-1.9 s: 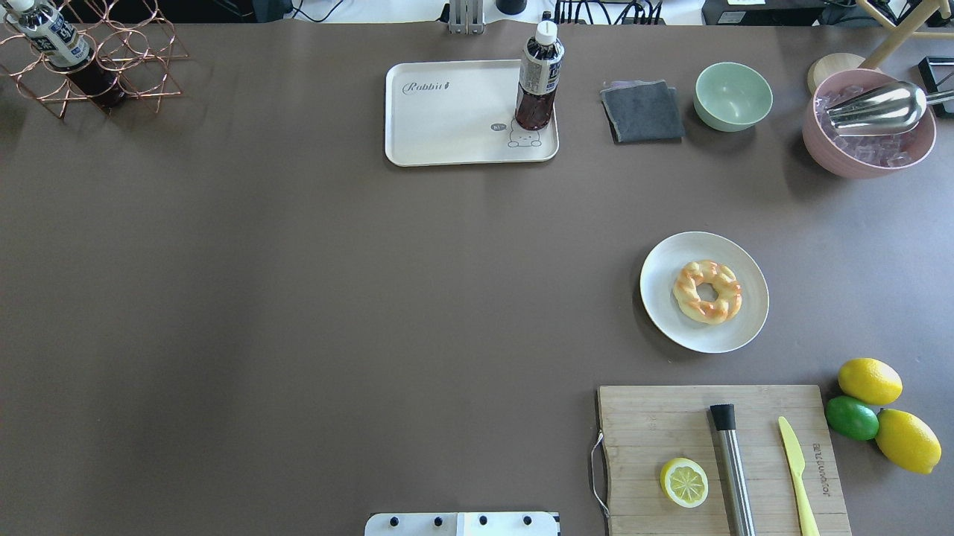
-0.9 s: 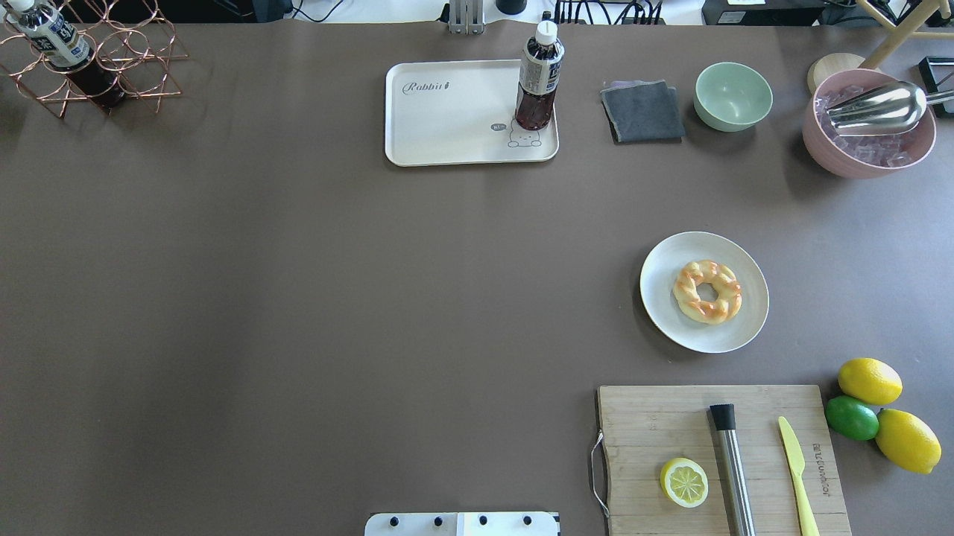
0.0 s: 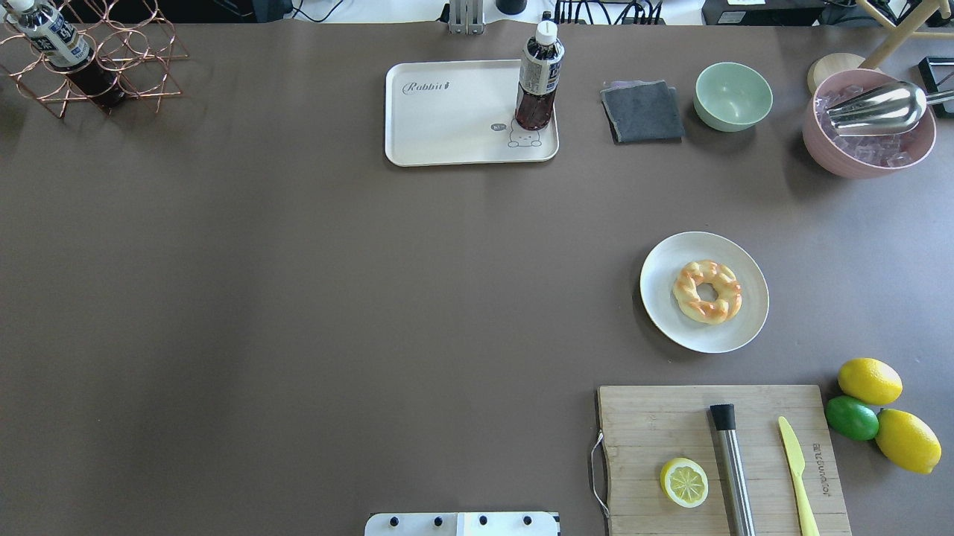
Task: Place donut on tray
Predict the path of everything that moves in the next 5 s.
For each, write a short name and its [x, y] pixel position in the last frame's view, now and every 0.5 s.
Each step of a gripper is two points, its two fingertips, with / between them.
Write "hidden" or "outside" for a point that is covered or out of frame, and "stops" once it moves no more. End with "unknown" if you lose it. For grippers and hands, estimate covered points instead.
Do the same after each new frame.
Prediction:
robot's right gripper: outside outside outside outside outside outside outside [905, 200]/outside [804, 237]/[856, 236] [762, 269]/[812, 264] [753, 284]/[800, 278]

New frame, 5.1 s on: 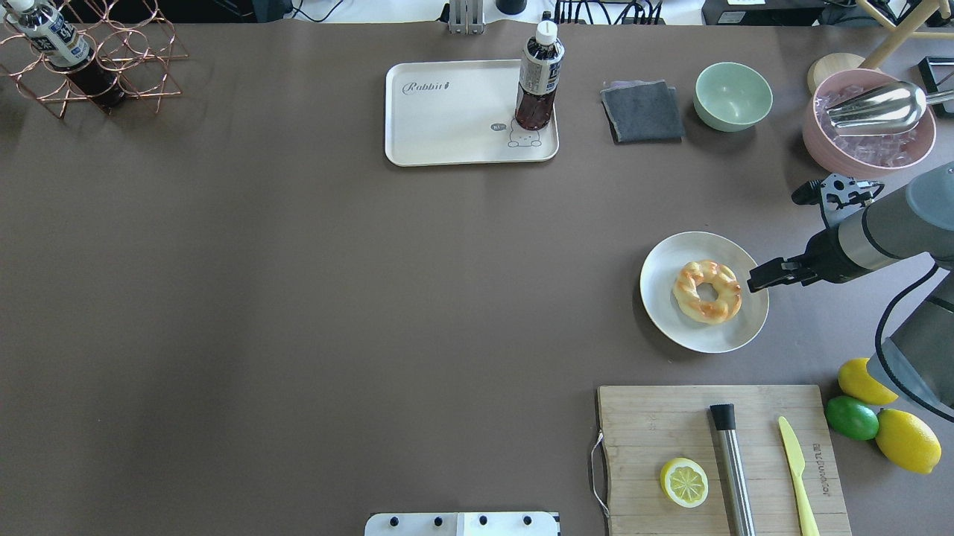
white round plate: [704, 292] [700, 293] [696, 294] [685, 284] [662, 253] [618, 213] [516, 199] [440, 216] [393, 233] [382, 237] [384, 232]
golden braided donut: [707, 292] [703, 292] [699, 293] [688, 283] [664, 252] [622, 214] [522, 199] [449, 216] [403, 233] [392, 237] [394, 233]
robot's left gripper: outside outside outside outside outside outside outside outside outside [45, 171]/[87, 170] [183, 182]/[225, 162]
robot's right gripper: [751, 286]/[799, 280] [744, 290]/[779, 286] [753, 287]/[755, 287] [740, 281]/[742, 280] [722, 251]/[724, 251] [683, 208]/[685, 208] [580, 200]/[582, 200] [512, 217]/[514, 218] [461, 241]/[463, 241] stops

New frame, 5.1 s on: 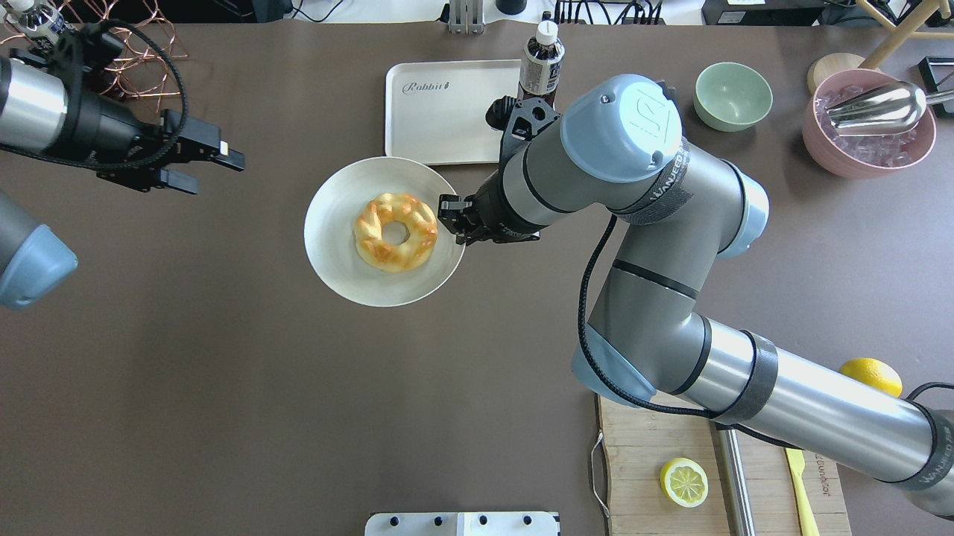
white round plate: [385, 231] [400, 224] [404, 223] [406, 223] [408, 223] [412, 220] [420, 217] [428, 214] stops
golden braided donut: [395, 232] [410, 224] [413, 224] [415, 224] [417, 223] [422, 220] [430, 217] [437, 215] stops
robot's left gripper: [203, 187]/[246, 166] [276, 220]/[320, 197] [304, 232]/[343, 214] [315, 238]/[352, 222] [332, 238]/[359, 226] [346, 238]/[369, 228] [341, 236]/[364, 226] [342, 236]/[363, 228] [354, 233]/[355, 232] stops
robot's right gripper: [460, 238]/[462, 238] [474, 231]/[476, 231] [476, 230]/[478, 231] [478, 231]/[480, 231] [479, 231]/[481, 231] [483, 229]/[486, 230] [497, 222]/[499, 223] [499, 222]/[501, 223] [499, 223]/[502, 223] [497, 223]/[499, 223] [482, 217]/[515, 225]

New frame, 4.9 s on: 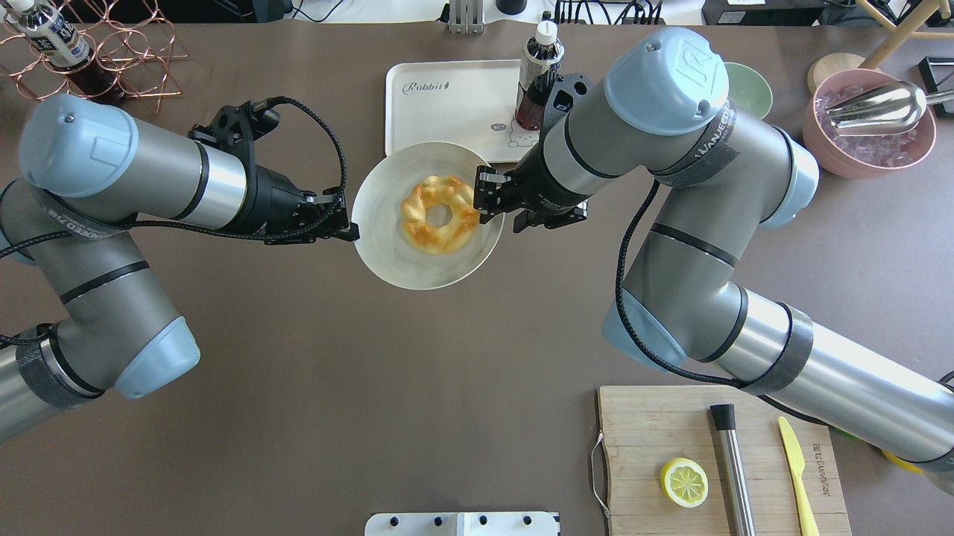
white round plate: [428, 216] [429, 214] [428, 214] [388, 214] [342, 214] [264, 235] [256, 225] [304, 184] [354, 141] [388, 116] [418, 107]
golden braided donut: [438, 214] [434, 213] [432, 213] [395, 214] [351, 216] [274, 237] [267, 226] [314, 185] [362, 141] [393, 116] [422, 107]
robot's left gripper: [355, 234]/[356, 233] [356, 233]/[357, 232] [356, 231]/[357, 230] [341, 227]/[342, 227] [269, 219]/[270, 218] [178, 239]/[179, 239] [173, 237]/[174, 237] [235, 197]/[236, 197] [294, 162]/[295, 162] [330, 141]/[330, 140] [368, 137]/[369, 137]
robot's right gripper: [485, 218]/[511, 225] [470, 203]/[532, 220] [473, 193]/[535, 212] [481, 189]/[542, 208] [499, 178]/[559, 198] [576, 164]/[635, 177] [730, 172]/[789, 168] [833, 202]/[891, 192] [882, 216]/[941, 205] outside outside

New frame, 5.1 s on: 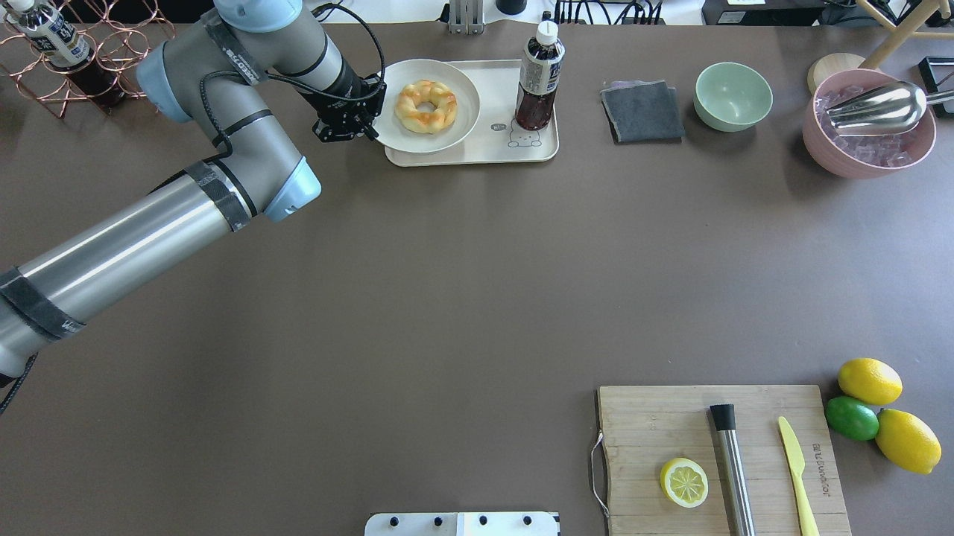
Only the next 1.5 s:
white round plate: [423, 106] [439, 97] [443, 92] [447, 101]
golden braided donut: [426, 106] [443, 97] [449, 92] [450, 101]
robot's left gripper: [373, 138]/[374, 137] [395, 132]/[396, 131] [403, 128]/[404, 127] [398, 138]/[417, 123]

